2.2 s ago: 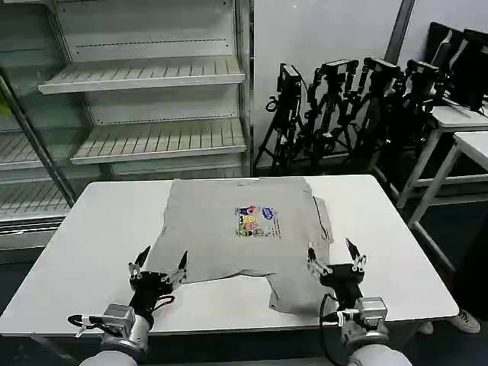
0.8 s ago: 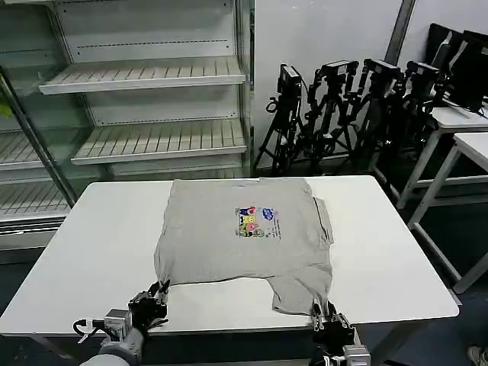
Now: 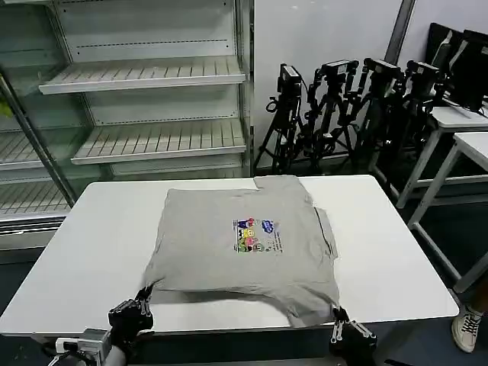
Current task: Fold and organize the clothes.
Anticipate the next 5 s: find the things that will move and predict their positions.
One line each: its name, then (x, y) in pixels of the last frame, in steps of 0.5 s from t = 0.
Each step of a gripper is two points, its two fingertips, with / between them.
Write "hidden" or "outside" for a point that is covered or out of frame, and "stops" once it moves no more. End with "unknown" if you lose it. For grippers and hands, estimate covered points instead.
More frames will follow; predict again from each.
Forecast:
gray printed shirt: (246, 249) (246, 236) (246, 230) (246, 229) (246, 229) (245, 231) (244, 234) (246, 248) (246, 252) stops
robot's left gripper: (152, 286)/(153, 286) (153, 271)/(154, 271) (148, 243)/(175, 249) (150, 244)/(178, 250) (162, 261)/(164, 261) (163, 261)/(164, 261) (164, 266)/(166, 267) (141, 284)/(170, 287) (128, 263)/(159, 267) (149, 223)/(175, 227) (157, 203)/(180, 206)
robot's right gripper: (332, 290)/(332, 290) (324, 246)/(324, 246) (300, 231)/(327, 225) (303, 237)/(330, 231) (320, 247)/(320, 247) (317, 254)/(317, 254) (320, 262)/(320, 262) (316, 275)/(344, 272) (323, 229)/(352, 226) (309, 187)/(333, 184) (298, 180)/(319, 178)

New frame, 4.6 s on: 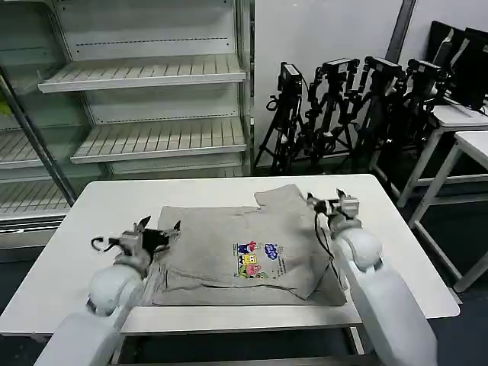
gray printed shirt: (246, 252) (246, 252) (245, 252) (243, 251) (241, 249) (240, 248) (239, 253) (239, 264) (241, 268) stops
robot's left gripper: (153, 217)/(178, 221) (156, 202)/(179, 205) (164, 206)/(164, 206) (168, 210)/(169, 210) (167, 207)/(168, 207) (164, 200)/(165, 200) (163, 209)/(163, 209) (163, 231)/(164, 232) (150, 241)/(175, 249) (147, 245)/(173, 251) (148, 255)/(175, 255)
robot's right gripper: (307, 183)/(330, 181) (293, 182)/(314, 179) (288, 192)/(288, 192) (284, 196)/(284, 196) (286, 182)/(286, 182) (299, 176)/(299, 176) (310, 196)/(310, 196) (312, 220)/(312, 220) (298, 240)/(324, 237) (308, 240)/(335, 238) (319, 249)/(348, 249)

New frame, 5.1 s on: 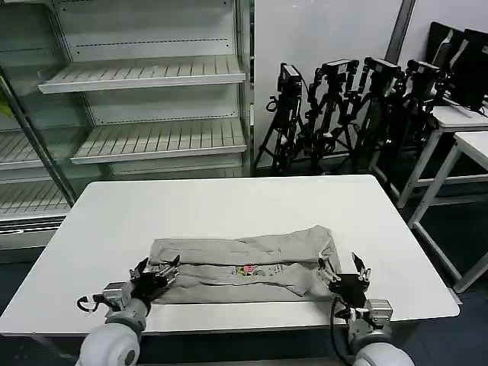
gray printed shirt: (241, 268) (239, 268) (237, 268) (226, 268) (184, 266) (209, 263) (222, 263) (225, 264) stops
robot's left gripper: (151, 257)/(177, 255) (168, 259)/(169, 258) (170, 259)/(171, 259) (151, 254)/(152, 253) (104, 240)/(105, 239) (160, 225)/(161, 224) (224, 235)/(231, 226) (240, 243)/(254, 229) (209, 246)/(226, 235) (175, 260)/(194, 251) (179, 262)/(197, 253)
robot's right gripper: (320, 251)/(349, 250) (322, 257)/(352, 257) (323, 259)/(353, 259) (324, 256)/(354, 257) (323, 257)/(353, 257) (325, 261)/(356, 262) (327, 261)/(357, 262) (325, 260)/(355, 261) (324, 261)/(353, 262) (325, 263)/(355, 263) (331, 263)/(361, 264)

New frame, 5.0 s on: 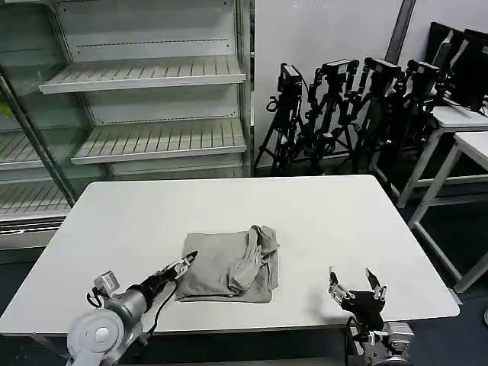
gray printed shirt: (229, 265) (228, 265) (228, 265) (219, 265) (171, 258) (116, 245) (183, 243) (244, 242) (249, 246) stops
robot's left gripper: (179, 262)/(197, 253) (198, 254)/(199, 254) (200, 254)/(201, 254) (192, 246)/(193, 245) (136, 238)/(137, 238) (90, 210)/(91, 209) (217, 226)/(218, 225) (272, 226)/(294, 220) (246, 204)/(272, 205) (184, 227)/(214, 229) (167, 239)/(199, 242)
robot's right gripper: (331, 263)/(361, 264) (331, 264)/(362, 265) (331, 264)/(362, 266) (330, 262)/(361, 264) (326, 258)/(357, 260) (321, 257)/(351, 258) (327, 260)/(358, 263) (326, 256)/(357, 258) (324, 245)/(357, 245) (317, 246)/(350, 244) (313, 249)/(346, 247)

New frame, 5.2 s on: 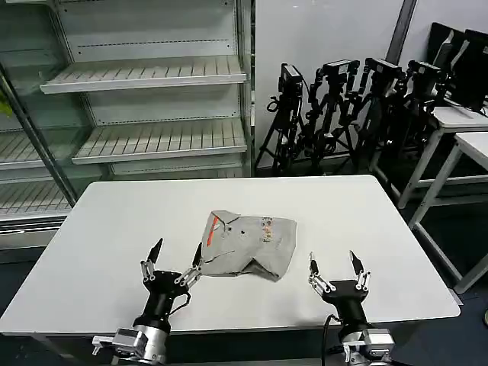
robot's right gripper: (311, 249)/(344, 247) (305, 242)/(322, 239) (271, 256)/(298, 243) (261, 267)/(283, 249) (274, 261)/(274, 261) (286, 264)/(286, 264) (293, 268)/(293, 268) (281, 268)/(304, 252) (262, 242)/(288, 230) (265, 242)/(265, 242) (258, 248)/(264, 247)

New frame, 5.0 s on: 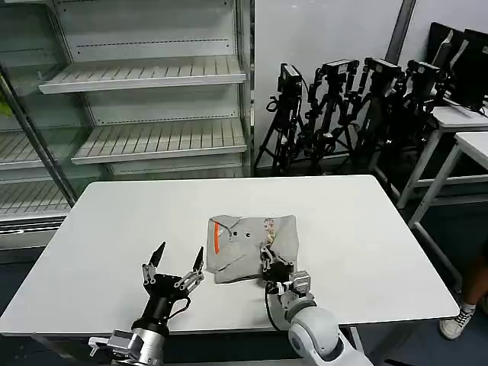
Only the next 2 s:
robot's left gripper: (169, 245)/(201, 249) (170, 244)/(202, 248) (165, 242)/(198, 246) (162, 245)/(195, 248) (156, 249)/(190, 253)
robot's right gripper: (258, 248)/(264, 247) (253, 239)/(278, 234) (269, 226)/(297, 221) (291, 236)/(324, 232) (298, 240)/(333, 237)

